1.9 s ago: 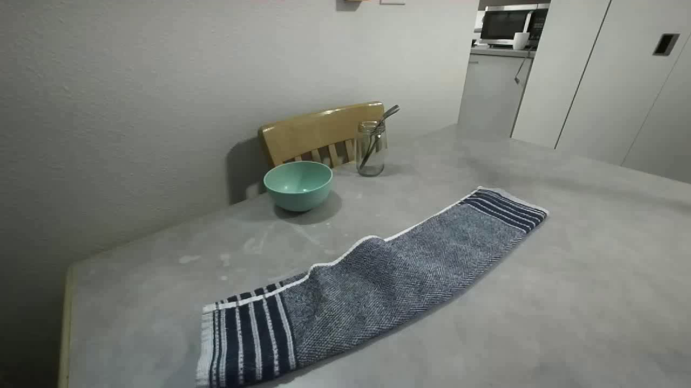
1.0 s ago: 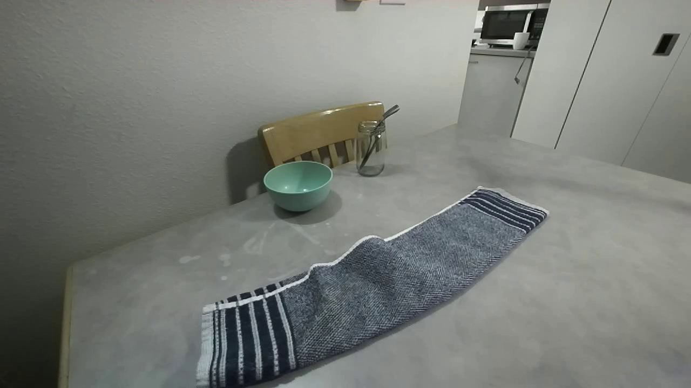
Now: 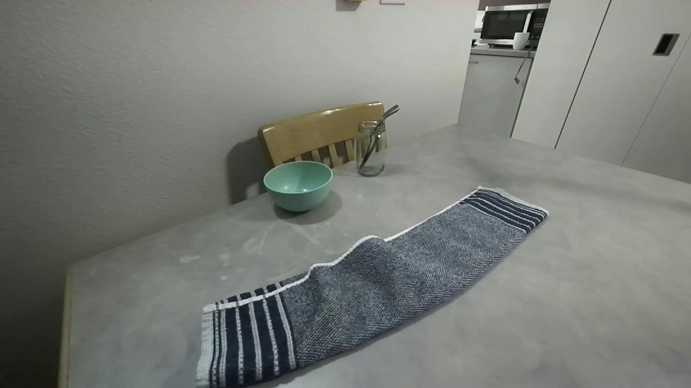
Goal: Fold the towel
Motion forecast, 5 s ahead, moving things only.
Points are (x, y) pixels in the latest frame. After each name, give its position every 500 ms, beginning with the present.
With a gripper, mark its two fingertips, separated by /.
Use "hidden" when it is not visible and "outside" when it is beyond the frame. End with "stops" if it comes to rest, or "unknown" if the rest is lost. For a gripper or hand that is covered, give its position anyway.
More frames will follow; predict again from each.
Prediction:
gripper: outside outside outside (652, 103)/(674, 108) (634, 116)/(663, 118) (619, 119)/(642, 133) (604, 126)/(625, 143) (587, 129)/(608, 148) (559, 144)/(574, 164) (519, 173)/(534, 190) (519, 176)/(531, 192)

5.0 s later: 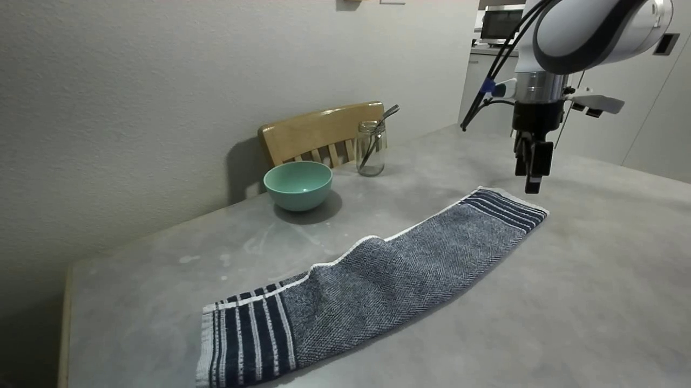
blue striped towel: (378, 283) (378, 283) (378, 283) (378, 283) (378, 283) (378, 283) (378, 283) (378, 283) (378, 283) (378, 282) (410, 272)
gripper: (519, 176)/(531, 192) (532, 201)/(537, 217) (533, 200)/(532, 213) (518, 193)/(512, 202) (515, 198)/(507, 203) (512, 198)/(506, 203) (512, 198)/(506, 203) (512, 199)/(508, 202) (510, 200)/(507, 203) (507, 205)/(507, 206) (526, 201)/(526, 202)

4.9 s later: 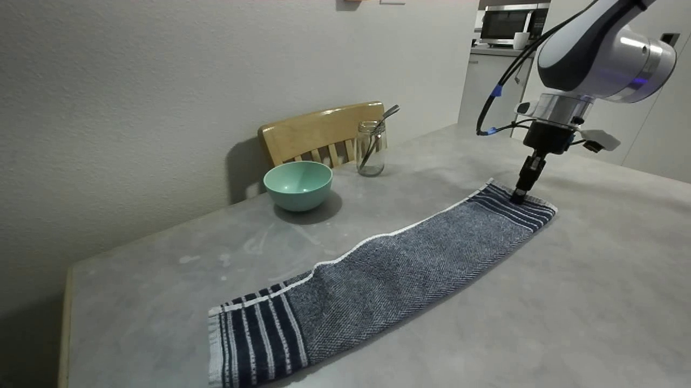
blue striped towel: (389, 278) (465, 254) (513, 233) (536, 217) (532, 209) (520, 210) (506, 216) (496, 220) (488, 226) (482, 231) (475, 237)
gripper: (515, 204)/(515, 205) (573, 183)/(574, 184) (615, 143)/(617, 144) (602, 114)/(603, 116) (577, 93)/(579, 94) (534, 114)/(536, 115) (502, 130)/(504, 131) (483, 136)/(485, 137) (456, 176)/(458, 177) (429, 188)/(431, 189) (433, 193)/(434, 194)

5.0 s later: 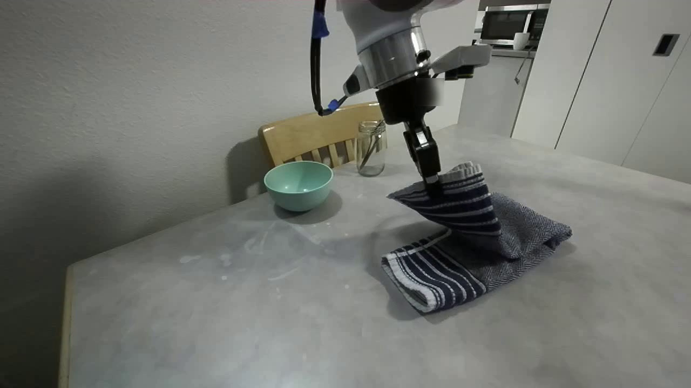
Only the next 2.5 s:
blue striped towel: (475, 237) (475, 237) (475, 247) (478, 258) stops
gripper: (433, 193)/(434, 194) (427, 190)/(427, 192) (428, 212)/(427, 215) (435, 258)/(433, 264) (440, 259)/(425, 293) (453, 190)/(429, 229)

